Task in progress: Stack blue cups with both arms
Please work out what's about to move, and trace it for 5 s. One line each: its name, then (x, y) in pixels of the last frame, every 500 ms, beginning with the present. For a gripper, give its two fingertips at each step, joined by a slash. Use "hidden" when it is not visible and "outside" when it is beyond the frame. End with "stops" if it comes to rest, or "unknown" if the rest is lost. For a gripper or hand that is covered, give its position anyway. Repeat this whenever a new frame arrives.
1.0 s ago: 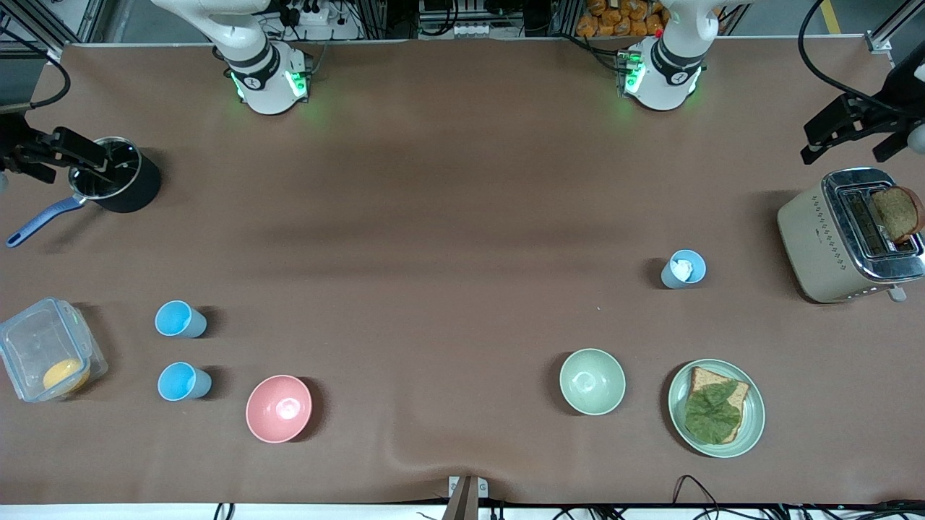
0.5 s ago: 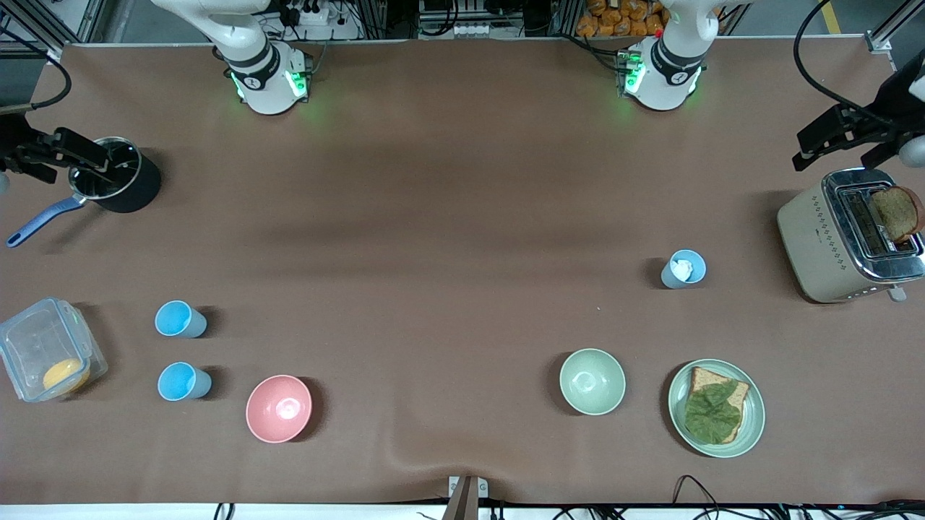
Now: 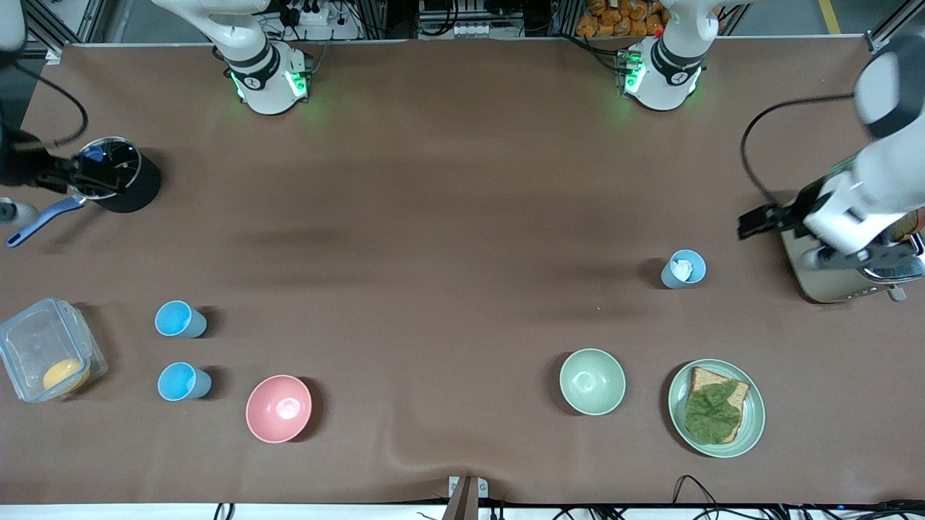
blue cup with white contents: (684, 269) (684, 269) (684, 269) (681, 271) (639, 262) (548, 232) (475, 215) (453, 226) (445, 225) stops
empty blue cup: (181, 319) (181, 319) (181, 319) (181, 319) (181, 319) (181, 319) (180, 319) (179, 313) (198, 295) (249, 278) (300, 262)
robot's left gripper: (744, 234)/(795, 232) (709, 266)/(749, 262) (698, 275)/(727, 272) (701, 272)/(702, 271) (669, 273)/(670, 273) (558, 234)/(559, 233) (482, 206)/(483, 206) (467, 222)/(468, 222) (444, 229)/(465, 222) (483, 240)/(525, 226) (592, 261)/(640, 247)
robot's right gripper: (69, 188)/(122, 188) (101, 242)/(145, 247) (109, 297)/(151, 295) (144, 315)/(179, 311) (138, 319)/(174, 313) (141, 323)/(176, 317) (160, 324)/(178, 322) (171, 321)/(172, 321) (175, 291)/(177, 291) (198, 269)/(199, 270) (268, 258)/(270, 258)

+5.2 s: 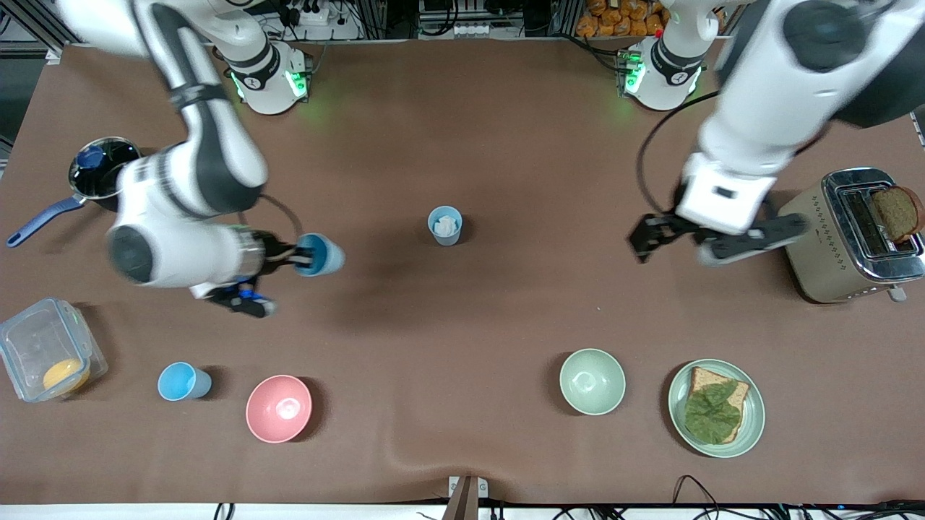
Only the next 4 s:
empty blue cup: (319, 256) (391, 229) (435, 215) (442, 217) stops
robot's left gripper: (642, 258)/(693, 242) (726, 247)/(779, 230) (779, 215)/(837, 200) (789, 208)/(850, 197) (776, 206)/(837, 196) (776, 206)/(838, 196) (773, 208)/(835, 199) (760, 198)/(821, 190) (771, 187)/(834, 180)
robot's right gripper: (309, 251)/(310, 252) (398, 220)/(399, 220) (424, 209)/(426, 210) (428, 211)/(429, 212) (427, 209)/(433, 212) (369, 219)/(403, 237) (244, 239)/(284, 253) (106, 209)/(156, 212) (54, 182)/(115, 181)

